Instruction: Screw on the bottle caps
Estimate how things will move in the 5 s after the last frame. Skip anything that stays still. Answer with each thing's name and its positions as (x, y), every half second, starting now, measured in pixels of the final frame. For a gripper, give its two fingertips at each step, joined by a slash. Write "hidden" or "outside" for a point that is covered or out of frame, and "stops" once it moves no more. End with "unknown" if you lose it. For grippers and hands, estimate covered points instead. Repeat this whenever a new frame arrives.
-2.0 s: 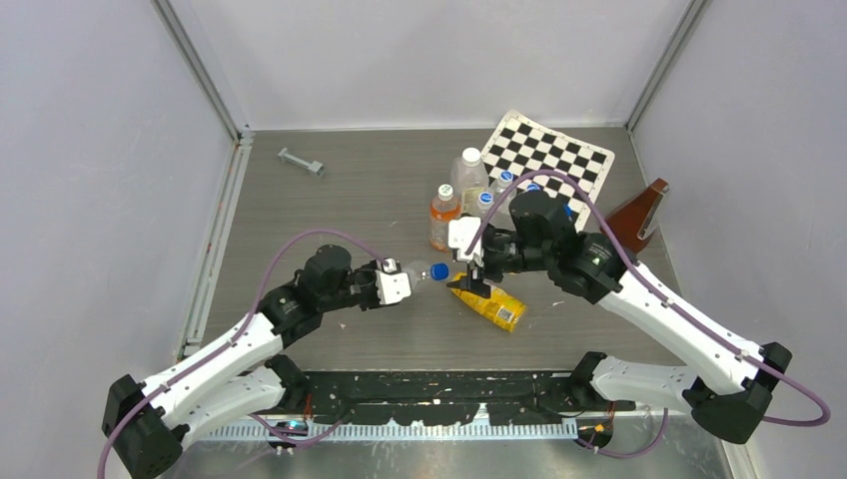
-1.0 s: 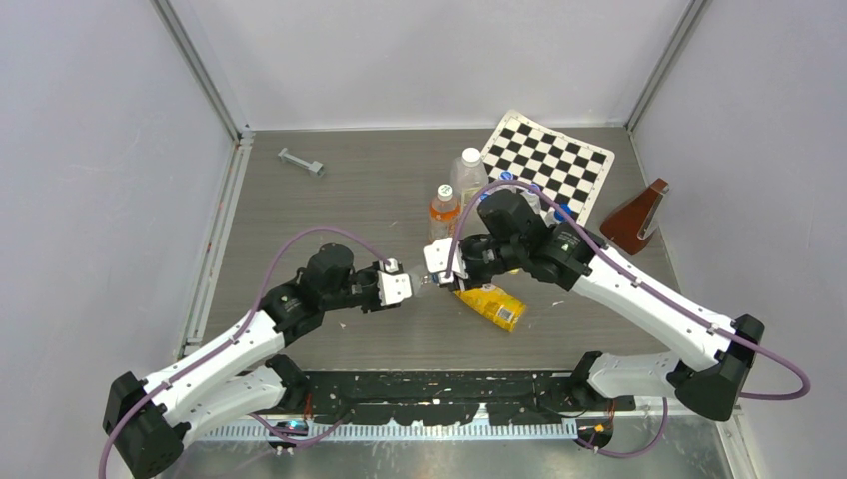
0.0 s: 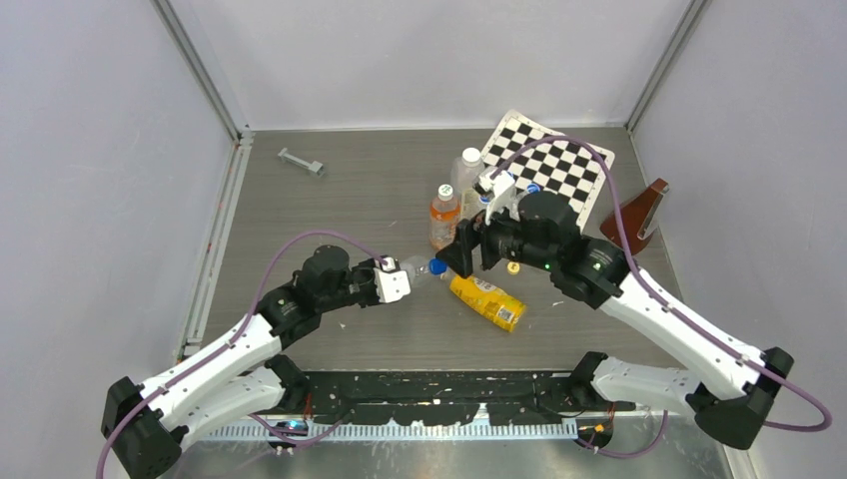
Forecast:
robot's right gripper: (438, 254)/(462, 233) (454, 290)/(453, 250) (448, 289)/(443, 259) (443, 284)/(439, 261) (435, 271)/(441, 260) (434, 262)/(450, 254) (451, 284)/(452, 244) (450, 286)/(443, 254) (445, 287)/(440, 267) (435, 276)/(439, 265) (437, 265)/(454, 257)

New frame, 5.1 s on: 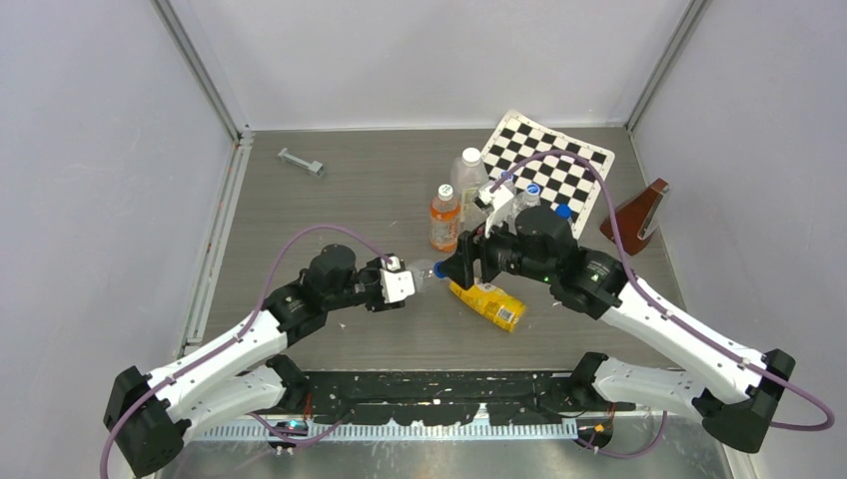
robot's right gripper: (439, 267)/(460, 250) (457, 294)/(457, 253) (454, 293)/(449, 259) (449, 290)/(445, 267) (443, 279)/(447, 268) (436, 269)/(454, 259) (451, 288)/(453, 246) (449, 293)/(442, 264) (446, 292)/(441, 272) (442, 279)/(448, 270) (442, 258)/(452, 256)

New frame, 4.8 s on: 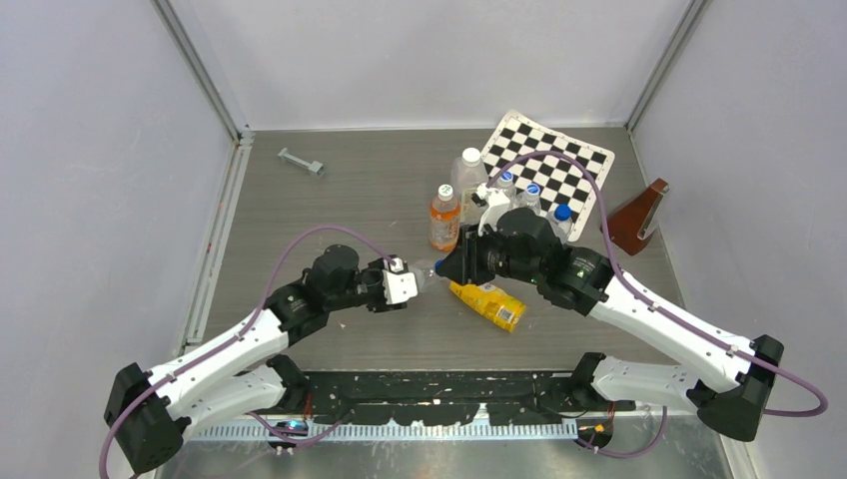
clear Pepsi bottle: (388, 277) (385, 265) (380, 252) (376, 243) (384, 234) (395, 197) (406, 182) (410, 193) (414, 201) stops
blue bottle cap: (441, 267) (442, 252) (437, 244) (426, 231) (410, 207) (403, 167) (410, 149) (421, 154) (435, 172) stops
robot's left gripper: (406, 271)/(410, 293) (401, 254)/(408, 274) (389, 244)/(396, 260) (369, 229)/(376, 244) (367, 227)/(384, 240) (389, 199)/(409, 208) (396, 185)/(418, 194) (390, 198)/(416, 209) (380, 210)/(403, 218) (369, 160)/(403, 171) (388, 185)/(416, 198)
robot's right gripper: (441, 264)/(451, 261) (444, 247)/(453, 247) (438, 243)/(447, 245) (426, 232)/(433, 236) (468, 219)/(495, 214) (506, 246)/(541, 233) (515, 255)/(554, 240) (512, 257)/(551, 242) stops

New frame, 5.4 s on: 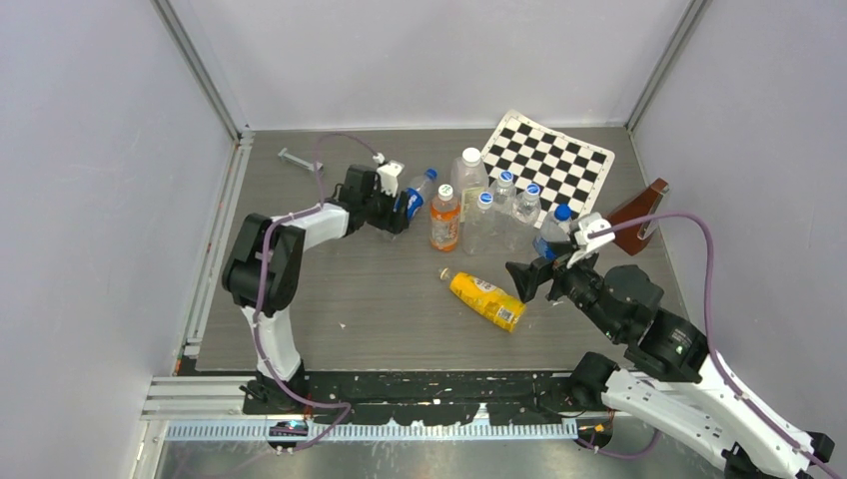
clear Pepsi bottle: (410, 202) (384, 226) (378, 233) (373, 239) (375, 235) (381, 211) (387, 208) stops
blue bottle cap: (431, 173) (402, 188) hidden hidden hidden hidden hidden hidden hidden hidden (386, 181)
robot's left gripper: (388, 215)/(407, 223) (361, 245)/(381, 251) (346, 243)/(367, 258) (354, 248)/(372, 268) (345, 242)/(374, 271) (300, 244)/(340, 252) (295, 250)/(336, 255) (295, 250)/(336, 256) (295, 251)/(337, 257) (295, 251)/(337, 257) (310, 259)/(349, 266)
robot's right gripper: (507, 262)/(546, 243) (466, 251)/(503, 234) (416, 202)/(450, 201) (396, 180)/(421, 183) (392, 182)/(403, 182) (374, 170)/(385, 164) (376, 173)/(387, 166) (380, 177)/(392, 171) (378, 187)/(399, 174) (375, 194)/(405, 176) (416, 216)/(450, 198)

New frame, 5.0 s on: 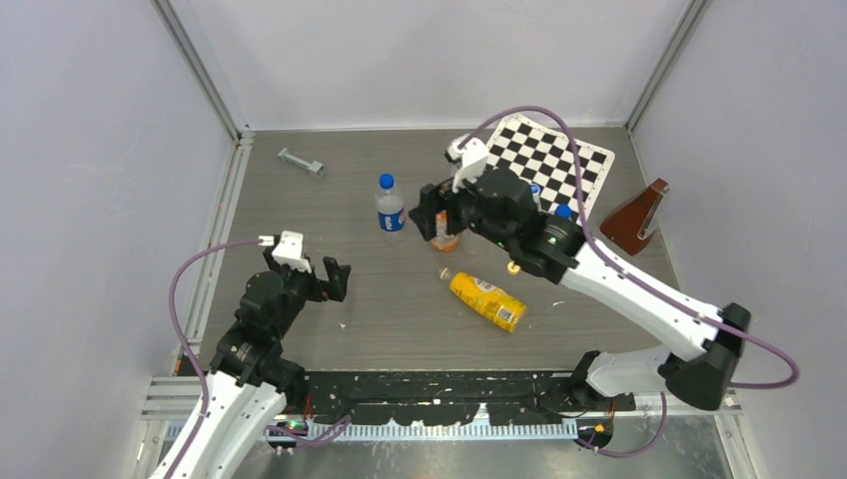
yellow bottle: (486, 300) (486, 300) (479, 302) (462, 301) (452, 292) (451, 289) (447, 291) (438, 298) (394, 326) stops
robot's left gripper: (309, 258)/(348, 265) (323, 281)/(357, 273) (340, 294)/(368, 283) (344, 292)/(370, 281) (361, 285)/(384, 281) (387, 270)/(416, 289) (357, 258)/(389, 284) (342, 260)/(375, 287) (316, 255)/(353, 285) (312, 258)/(349, 288) (320, 258)/(356, 289)
robot's right gripper: (412, 212)/(446, 194) (472, 294)/(507, 280) (472, 314)/(507, 302) (433, 332)/(465, 323) (459, 288)/(495, 292) (499, 271)/(530, 285) (447, 292)/(483, 284) (437, 315)/(458, 301) (403, 340)/(413, 318) (416, 345)/(429, 309) (424, 329)/(447, 295)

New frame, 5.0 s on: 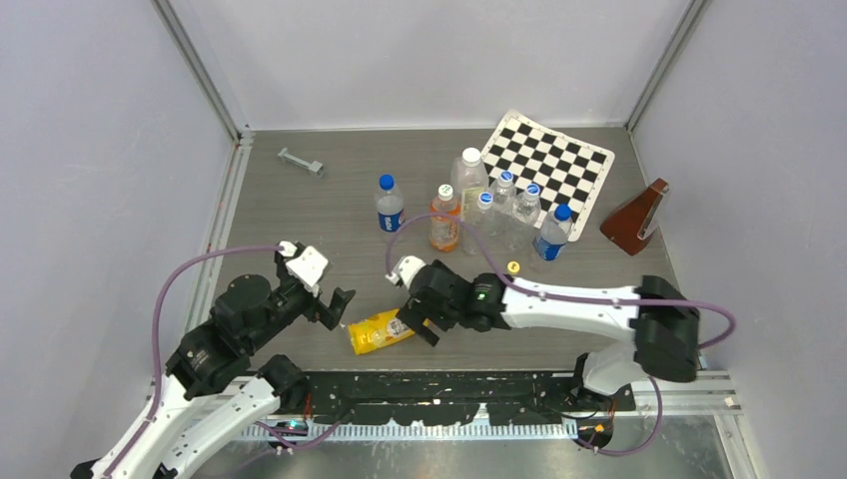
yellow bottle cap: (513, 267) (513, 267) hidden hidden hidden hidden hidden hidden (480, 314) stops
robot's left gripper: (321, 258)/(356, 289) (340, 266)/(373, 294) (343, 266)/(376, 293) (342, 266)/(375, 293) (341, 267)/(375, 293) (344, 269)/(377, 295) (350, 277)/(383, 299) (344, 275)/(380, 295) (338, 271)/(373, 293) (343, 274)/(378, 296) (345, 274)/(380, 296)
robot's right gripper: (424, 328)/(447, 294) (488, 278)/(519, 273) (506, 264)/(525, 268) (508, 267)/(526, 273) (508, 262)/(523, 268) (507, 273)/(519, 276) (480, 310)/(493, 308) (468, 320)/(497, 314) (466, 309)/(504, 308) (470, 307)/(498, 311) (469, 306)/(489, 310)

